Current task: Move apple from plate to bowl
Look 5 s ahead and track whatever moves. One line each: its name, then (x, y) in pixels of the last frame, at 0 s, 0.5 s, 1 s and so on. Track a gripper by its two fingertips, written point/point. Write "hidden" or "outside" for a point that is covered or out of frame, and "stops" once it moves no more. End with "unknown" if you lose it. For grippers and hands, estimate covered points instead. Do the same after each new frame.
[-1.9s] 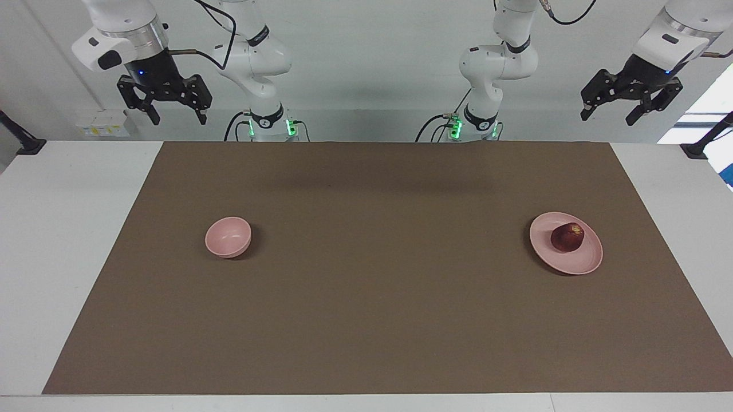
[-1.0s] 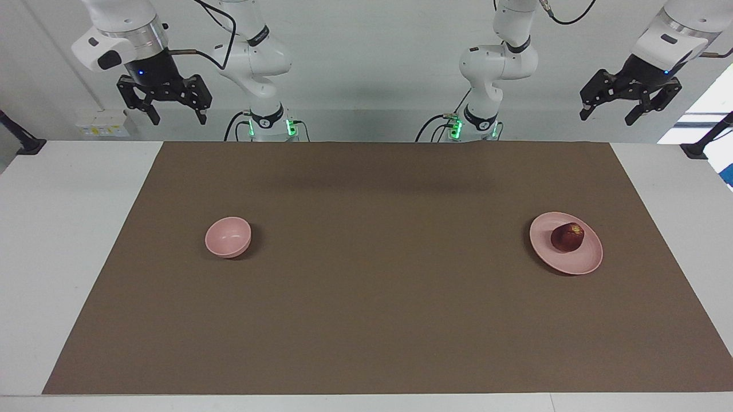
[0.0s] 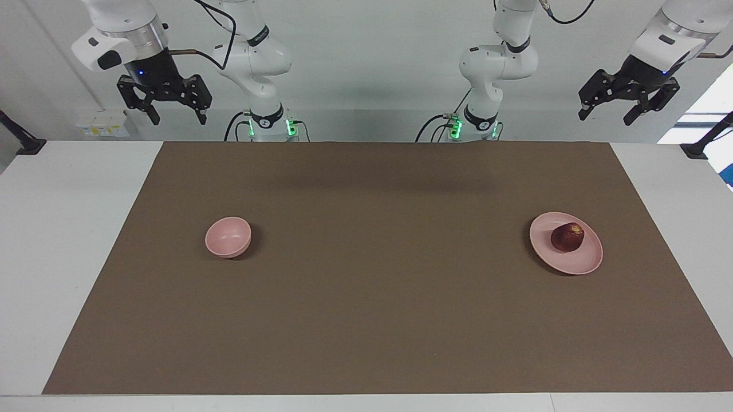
dark red apple: (567, 237) (567, 237) (567, 237) (567, 237) (567, 237) (569, 238) (572, 237) (564, 225) (531, 198) (485, 185) (447, 171)
robot's left gripper: (584, 117)/(626, 121) (579, 131)/(620, 135) (563, 185)/(601, 189) (573, 211)/(610, 217) (566, 237)/(600, 244) (558, 235)/(590, 241) (562, 237)/(586, 242) (561, 226)/(586, 230) (525, 193)/(546, 200) (477, 181)/(496, 191) (442, 167)/(457, 179)
robot's right gripper: (158, 122)/(202, 122) (158, 122)/(202, 122) (158, 122)/(201, 122) (158, 122)/(201, 122) (158, 122)/(201, 122) (158, 122)/(202, 122) (158, 122)/(202, 122) (159, 122)/(202, 122) (164, 125)/(206, 124) (224, 136)/(257, 140) (281, 155)/(305, 166)

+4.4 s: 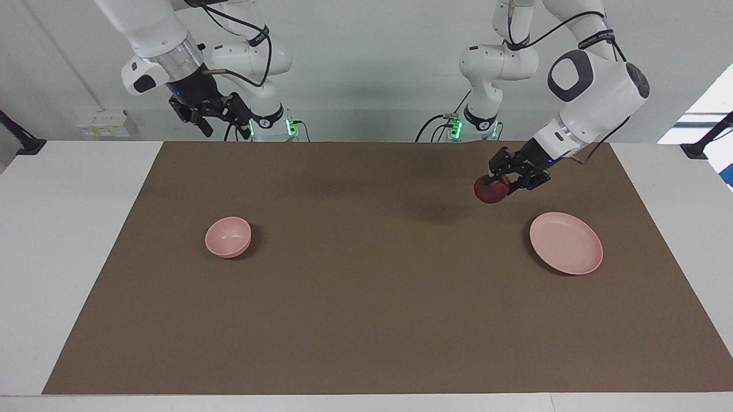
dark red apple: (491, 188) (454, 174) (418, 162) (400, 164) (390, 165) (389, 165) (389, 165) (387, 166) (368, 171) (326, 179) (271, 197)
robot's left gripper: (485, 183)/(504, 192) (446, 169)/(462, 181) (415, 154)/(429, 167) (393, 157)/(408, 171) (387, 157)/(401, 170) (385, 156)/(400, 170) (385, 157)/(399, 170) (384, 157)/(400, 170) (385, 151)/(404, 169) (409, 157)/(436, 171) (482, 174)/(514, 180)
robot's right gripper: (211, 134)/(247, 136) (270, 150)/(296, 160) (329, 166)/(346, 185) (359, 163)/(372, 186) (366, 159)/(379, 182) (375, 154)/(389, 176) (380, 153)/(394, 173) (382, 155)/(393, 173) (374, 160)/(387, 177) (327, 168)/(342, 182) (262, 191)/(286, 195)

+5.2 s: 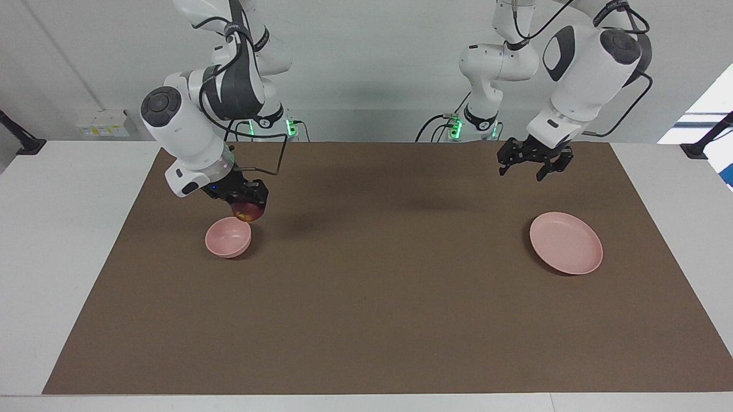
dark red apple: (247, 206) (226, 228) (226, 233) stops
robot's left gripper: (504, 173)/(539, 178) (578, 140)/(619, 144) (599, 128)/(643, 132) (597, 121)/(641, 125) stops
robot's right gripper: (236, 204)/(262, 206) (212, 228)/(240, 226) (213, 234)/(240, 233) (212, 234)/(238, 232) (213, 234)/(239, 233) (216, 235)/(242, 234) (217, 237)/(242, 236) (216, 237)/(243, 236) (211, 237)/(243, 235) (192, 216)/(228, 215) (163, 163)/(204, 163)

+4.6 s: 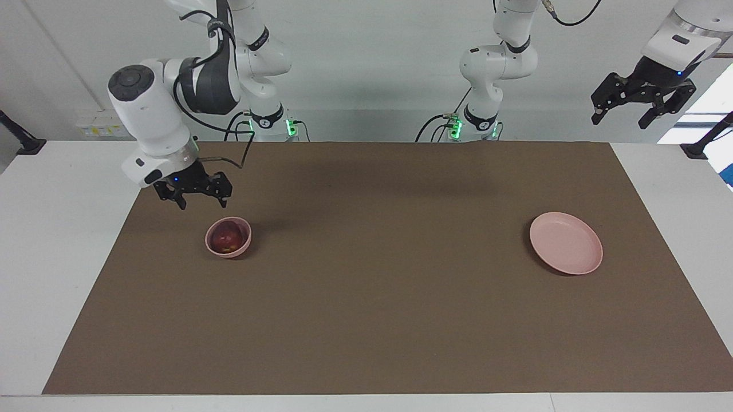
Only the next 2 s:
robot's right gripper: (184, 205)/(222, 204) (154, 153)/(195, 153) (134, 126)/(177, 128) (141, 123)/(184, 125) (148, 120)/(190, 121)

